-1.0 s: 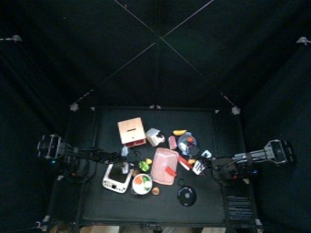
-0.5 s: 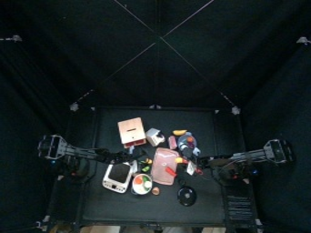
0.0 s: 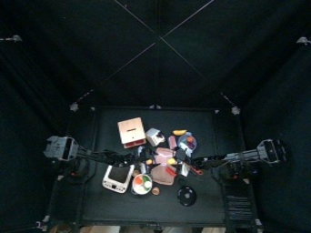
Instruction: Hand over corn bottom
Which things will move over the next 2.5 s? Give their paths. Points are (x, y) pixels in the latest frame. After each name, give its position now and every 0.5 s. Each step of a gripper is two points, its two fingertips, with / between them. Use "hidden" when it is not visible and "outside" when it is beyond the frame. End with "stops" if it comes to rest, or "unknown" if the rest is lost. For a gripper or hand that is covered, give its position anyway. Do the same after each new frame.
robot's left gripper: (158, 155)/(159, 166) (163, 159)/(162, 170) (165, 159)/(164, 171) (165, 160)/(165, 171) (165, 160)/(165, 169) (163, 160)/(162, 169)
robot's right gripper: (171, 167)/(173, 158) (169, 168)/(171, 159) (168, 168)/(170, 160) (167, 169)/(169, 160) stops

